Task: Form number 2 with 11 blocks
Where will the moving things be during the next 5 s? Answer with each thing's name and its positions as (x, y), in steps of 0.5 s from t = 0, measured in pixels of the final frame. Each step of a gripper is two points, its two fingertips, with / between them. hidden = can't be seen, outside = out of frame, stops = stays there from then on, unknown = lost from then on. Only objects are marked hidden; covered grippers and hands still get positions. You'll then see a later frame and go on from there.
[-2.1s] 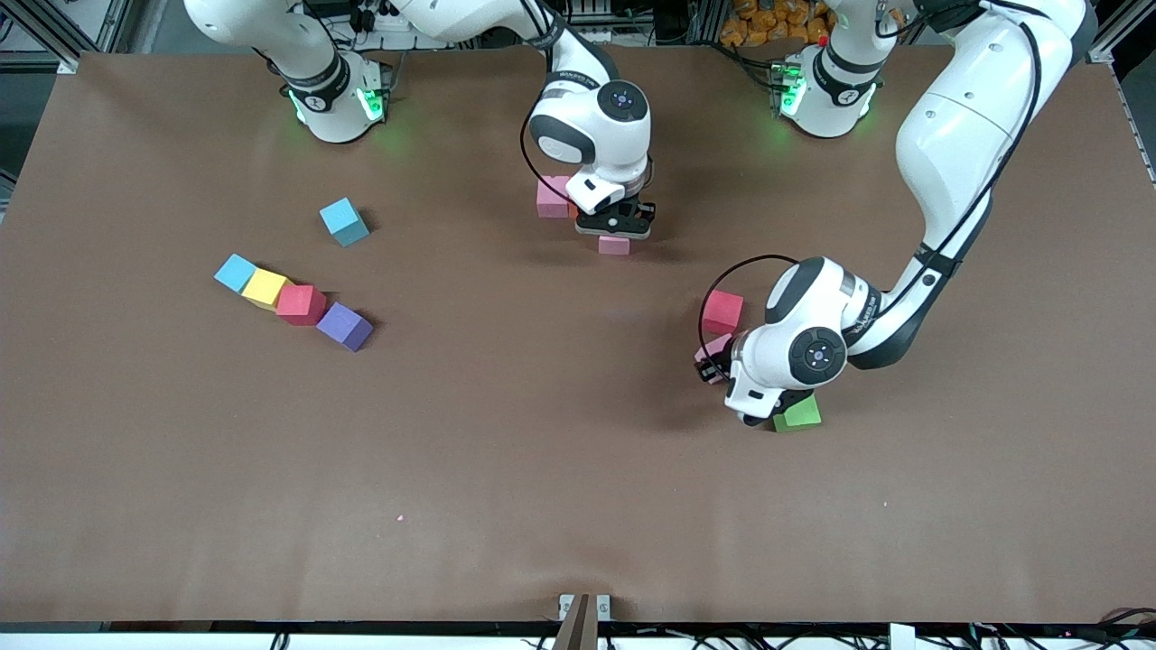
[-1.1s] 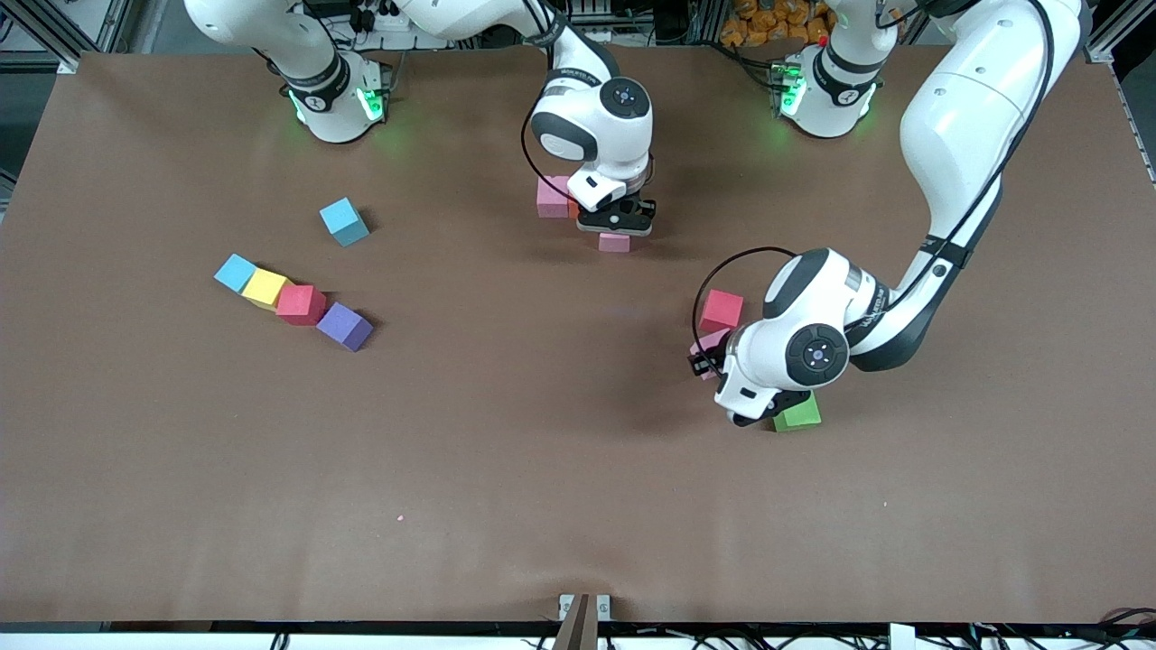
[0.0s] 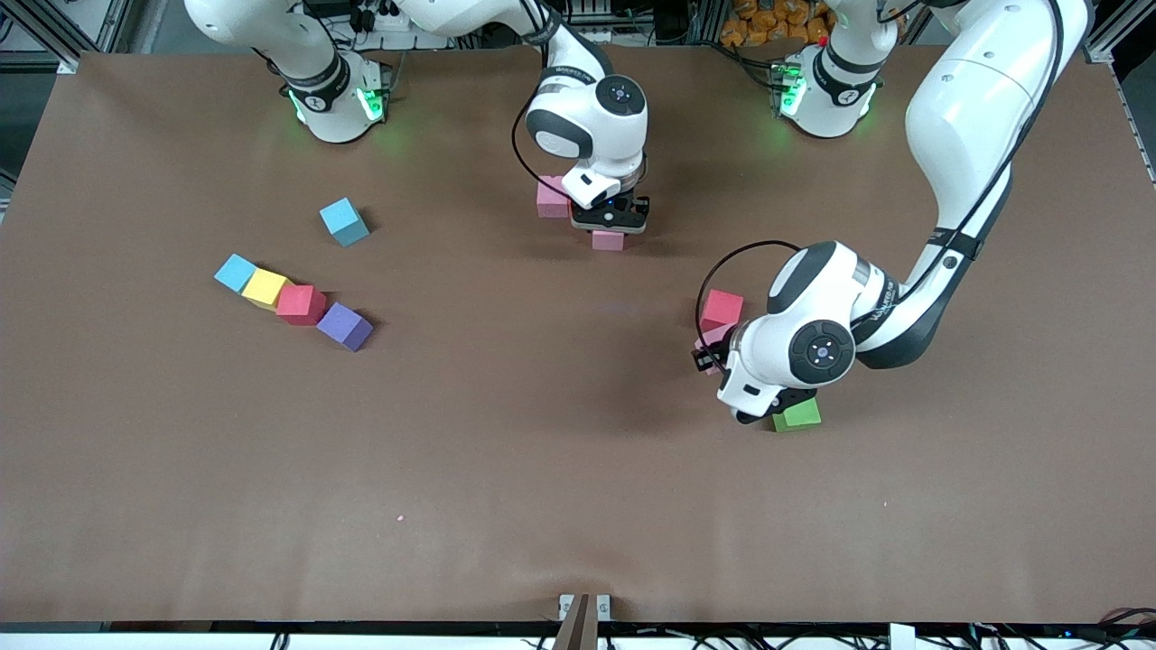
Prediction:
pink block: (715, 348) (715, 348) (701, 338) hidden hidden hidden hidden hidden hidden (618, 283) (616, 280)
robot's left gripper: (705, 353)/(734, 341) (706, 351)/(735, 340) (684, 337)/(711, 326) (636, 305)/(664, 297) (615, 298)/(641, 291) (607, 292)/(634, 287) (599, 277)/(626, 277) (599, 276)/(626, 276) (597, 273)/(624, 274) stops
robot's right gripper: (592, 230)/(623, 233) (588, 228)/(633, 232) (541, 239)/(593, 243) (423, 287)/(480, 289) (313, 327)/(371, 317) (320, 332)/(365, 304) (310, 338)/(343, 302) (325, 337)/(354, 301) (329, 339)/(358, 302) (335, 340)/(359, 309) (341, 342)/(358, 321)

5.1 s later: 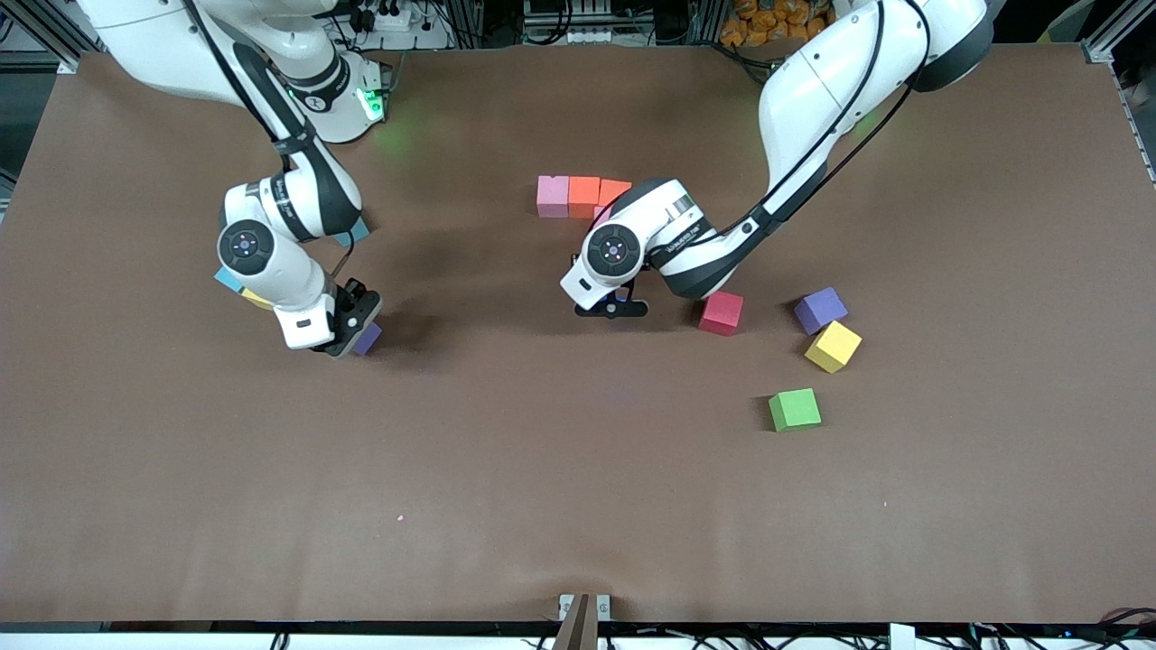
purple block: (356, 332) (363, 330) (363, 330) (369, 332) (373, 332) (376, 332) (380, 332) (389, 330) (406, 324) (444, 306) (497, 272)
robot's left gripper: (596, 266)/(622, 266) (596, 263)/(622, 262) (595, 258)/(621, 258) (595, 257)/(621, 258) (595, 255)/(621, 256) (595, 255)/(623, 255) (593, 254)/(636, 253) (579, 263)/(625, 261) (609, 271)/(660, 262) (719, 321)/(771, 303) (713, 315)/(765, 311)
robot's right gripper: (345, 342)/(362, 321) (352, 341)/(368, 319) (352, 341)/(368, 319) (357, 342)/(373, 320) (361, 342)/(377, 319) (362, 342)/(378, 320) (369, 344)/(383, 321) (381, 344)/(394, 320) (388, 339)/(399, 314) (440, 318)/(446, 292) (498, 280)/(502, 255)

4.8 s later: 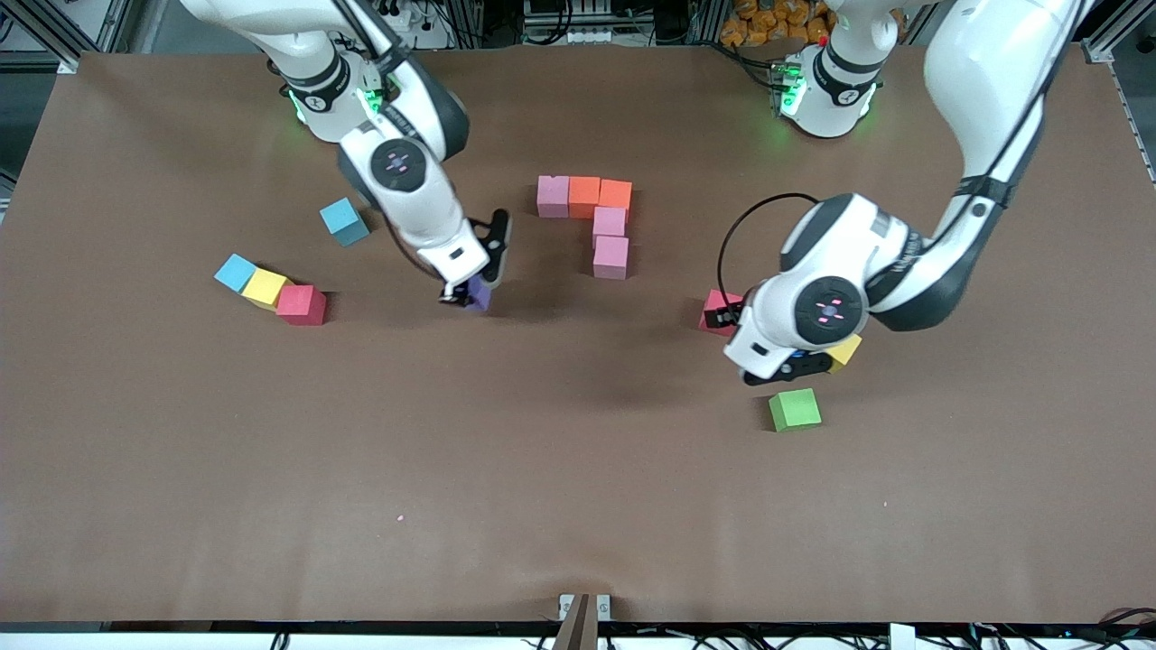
purple block: (471, 291) (533, 246) (544, 251) (555, 256) (563, 256) (570, 256) stops
robot's left gripper: (721, 316)/(773, 305) (703, 312)/(754, 312) (704, 312)/(754, 313) (702, 313)/(752, 314) stops
robot's right gripper: (469, 301)/(474, 276) (533, 256)/(536, 232) (548, 269)/(550, 245) (554, 267)/(557, 244) (568, 269)/(571, 246) (571, 268)/(574, 245) stops

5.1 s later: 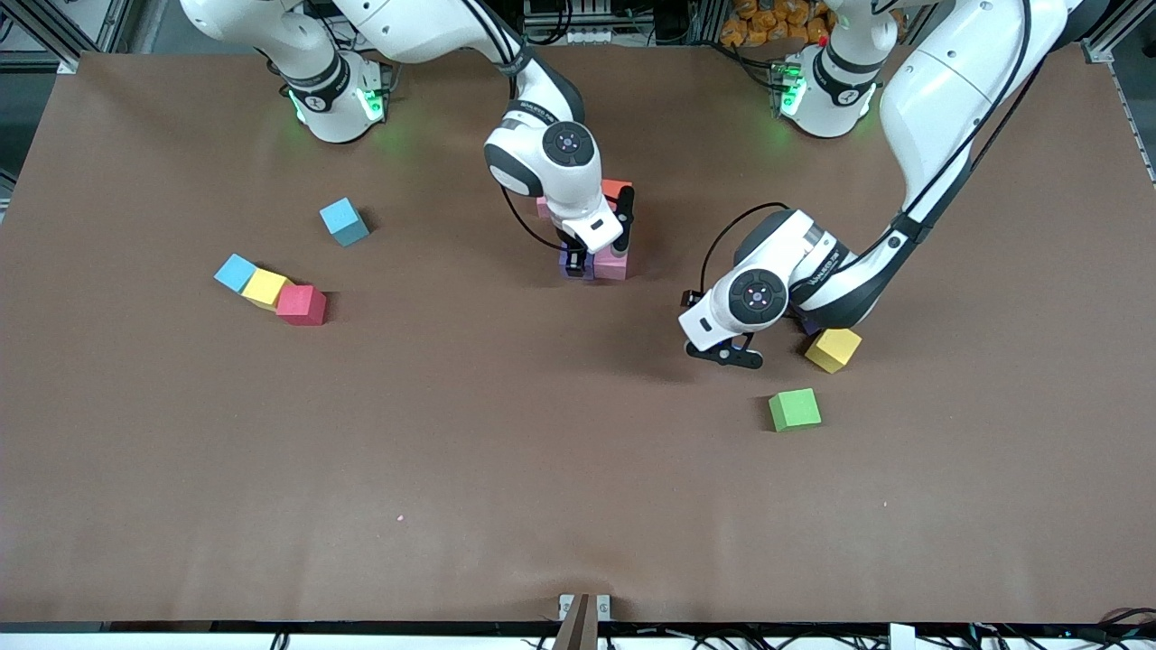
red block: hidden hidden hidden hidden hidden hidden (721, 318) (707, 313) (668, 295) (618, 270) (574, 247)
robot's left gripper: (697, 305)/(744, 313) (698, 305)/(744, 314) (702, 307)/(740, 315) (705, 311)/(741, 317) (708, 313)/(741, 319) (710, 319)/(744, 324) (705, 321)/(739, 326) (691, 317)/(725, 318) (660, 303)/(692, 293) (623, 279)/(649, 258) (575, 259)/(591, 230)
robot's right gripper: (578, 272)/(582, 247) (581, 281)/(587, 240) (579, 277)/(585, 236) (573, 269)/(579, 228) (484, 283)/(502, 239) (340, 333)/(372, 291) (280, 351)/(316, 309) (236, 346)/(268, 303) (221, 341)/(248, 297) (245, 343)/(256, 296) (267, 342)/(273, 296)

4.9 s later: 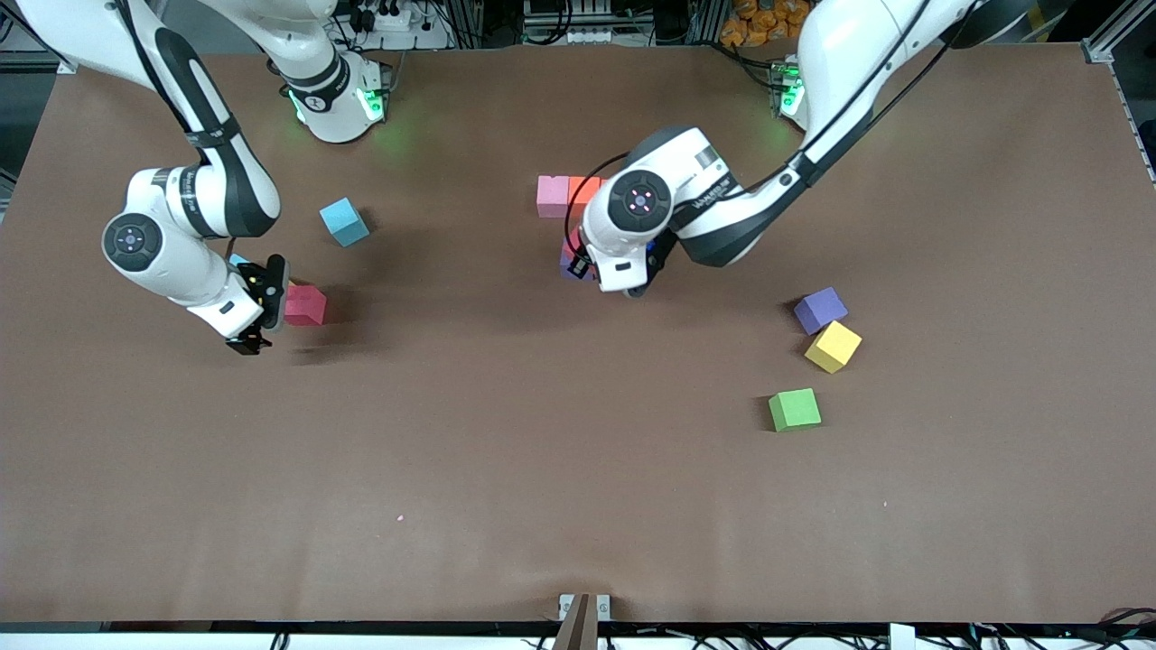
red block: (580, 251) (552, 235) (536, 236) (533, 235) (530, 233) (532, 231) (540, 236) (545, 242) (549, 247) stops
robot's left gripper: (580, 261)/(598, 233) (554, 254)/(562, 222) (538, 254)/(540, 223) (527, 248)/(530, 218) (529, 246)/(532, 217) (532, 245)/(535, 216) (539, 249)/(543, 221) (544, 255)/(548, 227) (549, 261)/(552, 232) (548, 264)/(552, 228) (548, 288)/(547, 245)
robot's right gripper: (264, 343)/(270, 298) (274, 340)/(277, 295) (290, 338)/(293, 293) (294, 336)/(297, 292) (289, 335)/(291, 289) (288, 322)/(289, 277) (294, 318)/(296, 275) (294, 324)/(297, 281) (291, 324)/(295, 281) (293, 323)/(298, 281) (296, 318)/(300, 290)

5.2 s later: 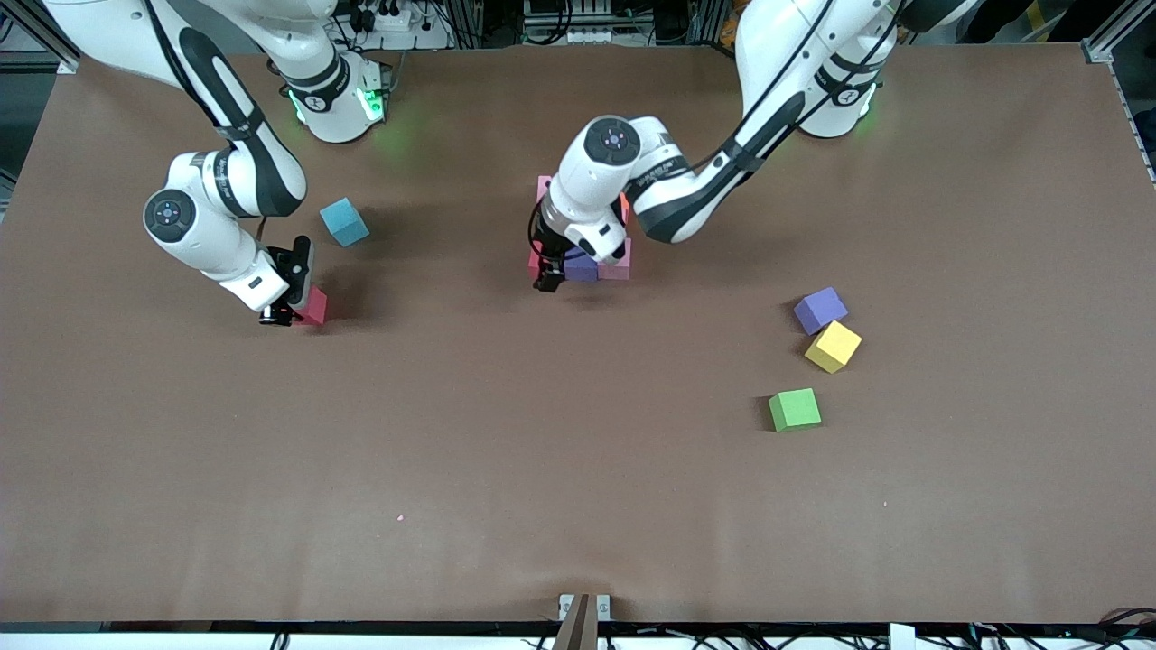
red block: (307, 307) (331, 314) (379, 306) (430, 294) (488, 281) (527, 284) (536, 286) stops
robot's left gripper: (538, 286)/(536, 242) (554, 299)/(549, 253) (645, 349)/(648, 299) (753, 381)/(773, 333) (824, 393)/(857, 354) (835, 388)/(881, 369) (804, 402)/(853, 389) (792, 409)/(841, 400) (783, 415)/(831, 407) (770, 414)/(818, 407) (777, 414)/(812, 409)
robot's right gripper: (296, 318)/(300, 292) (319, 327)/(325, 300) (362, 322)/(377, 297) (409, 301)/(433, 283) (469, 275)/(498, 267) (510, 287)/(540, 283) (531, 287)/(560, 283) stops

